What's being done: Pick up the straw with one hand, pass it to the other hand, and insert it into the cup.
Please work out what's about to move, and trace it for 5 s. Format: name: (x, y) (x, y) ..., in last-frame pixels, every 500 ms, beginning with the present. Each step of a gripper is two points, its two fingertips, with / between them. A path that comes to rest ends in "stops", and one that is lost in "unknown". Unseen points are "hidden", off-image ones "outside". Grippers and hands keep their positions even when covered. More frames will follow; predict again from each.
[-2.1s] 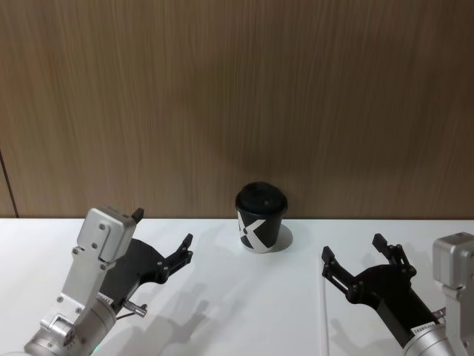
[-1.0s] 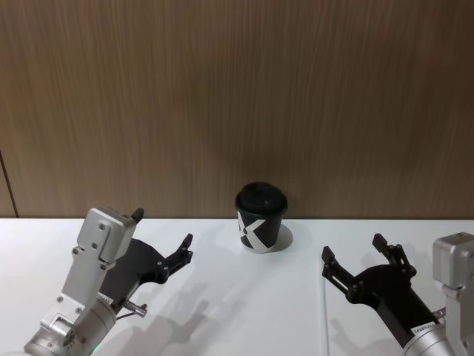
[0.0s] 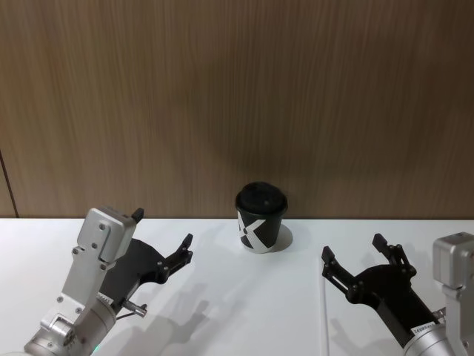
robot's right gripper: (328, 249)/(378, 236) (324, 268)/(372, 251) (314, 298)/(358, 276) (311, 310)/(354, 294) (307, 320)/(350, 303) (306, 338)/(347, 313) (309, 347)/(349, 323) (309, 349)/(349, 326) (308, 353)/(346, 332) (308, 355)/(343, 336) (310, 355)/(341, 339)

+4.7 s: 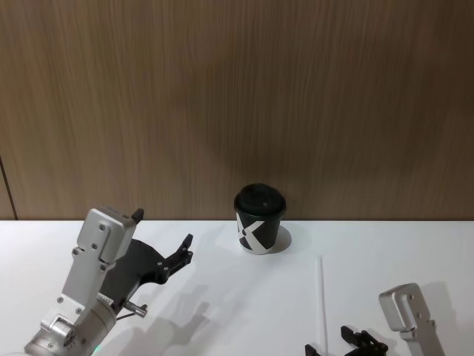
white plastic straw: (323, 306) (323, 306) (323, 306) (323, 307) (322, 307) (322, 306) (316, 306) (305, 307) (296, 310) (288, 301) (281, 273)
robot's right gripper: (309, 355)/(342, 337) (310, 355)/(340, 339) (312, 355)/(338, 341) (314, 354)/(336, 342) (316, 353)/(335, 344) (319, 353)/(333, 345) (321, 352)/(332, 346) (324, 351)/(330, 348) (326, 351)/(329, 349) (320, 345)/(321, 344) (317, 322)/(319, 320)

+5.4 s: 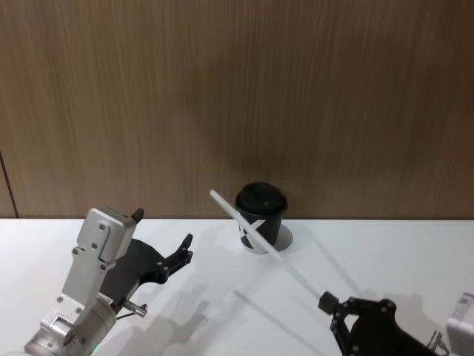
white plastic straw: (275, 251) (279, 215) (278, 199) (278, 195) stops
robot's left gripper: (142, 210)/(189, 236) (142, 210)/(189, 236) (142, 210)/(189, 236) (149, 203)/(195, 231) (164, 198)/(207, 225) (188, 198)/(224, 219) (211, 188)/(238, 199) (226, 165)/(241, 164) (237, 153)/(245, 145) (244, 150)/(251, 142) (248, 147)/(251, 142)
robot's right gripper: (323, 297)/(325, 295) (334, 266)/(335, 265) (335, 252)/(337, 251) (335, 248)/(337, 246) stops

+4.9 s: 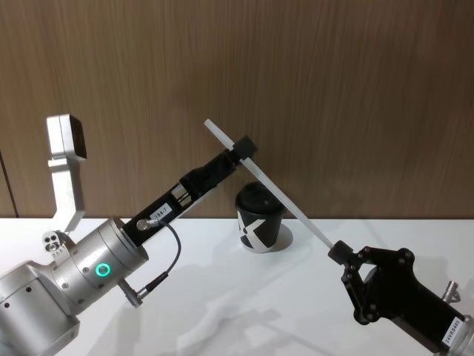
white plastic straw: (278, 193) (278, 193) (276, 193) (276, 193) (271, 185) (265, 177) (261, 164) (261, 151) (266, 149) stops
robot's left gripper: (248, 147)/(252, 142) (247, 147)/(248, 146) (245, 148)/(246, 147) (245, 148)/(246, 147) (246, 145)/(247, 145) (248, 137)/(249, 138) (250, 128)/(252, 128) (260, 120)/(262, 121) (269, 120)/(271, 121) (269, 119)/(271, 120) (273, 119)/(275, 120)
robot's right gripper: (335, 246)/(337, 244) (335, 246)/(337, 244) (335, 246)/(337, 244) (323, 254)/(341, 231) (315, 266)/(349, 220) (313, 270)/(352, 218) stops

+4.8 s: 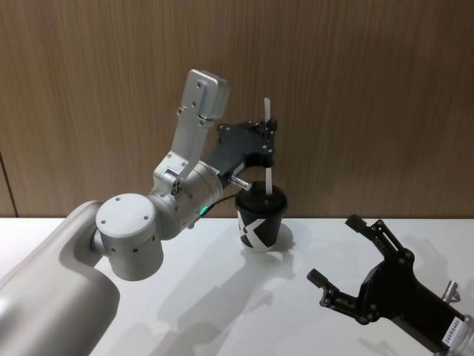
white plastic straw: (268, 148) (269, 145) (269, 145) (268, 146) (267, 147) (271, 150) (271, 153) (270, 155) (268, 158) (270, 182) (272, 200)
robot's left gripper: (271, 119)/(273, 120) (273, 117)/(275, 118) (269, 116)/(271, 117) (271, 118)/(273, 119) (271, 119)/(273, 119) (275, 121)/(276, 122) (274, 125)/(276, 126) (274, 127)/(276, 128) (271, 130)/(273, 131) (266, 129)/(279, 135) (256, 125)/(290, 139)

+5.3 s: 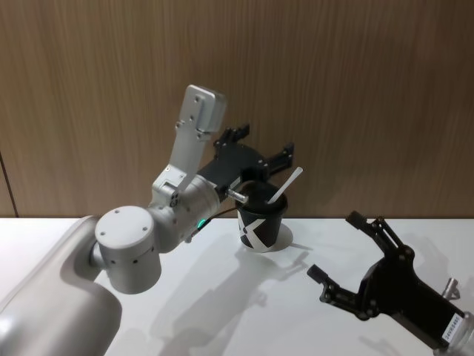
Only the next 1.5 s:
robot's left gripper: (247, 126)/(290, 145) (238, 134)/(281, 156) (238, 144)/(278, 171) (236, 148)/(276, 177)
robot's right gripper: (314, 263)/(353, 212) (318, 214)/(360, 175) (319, 175)/(361, 153) (311, 164)/(351, 151)

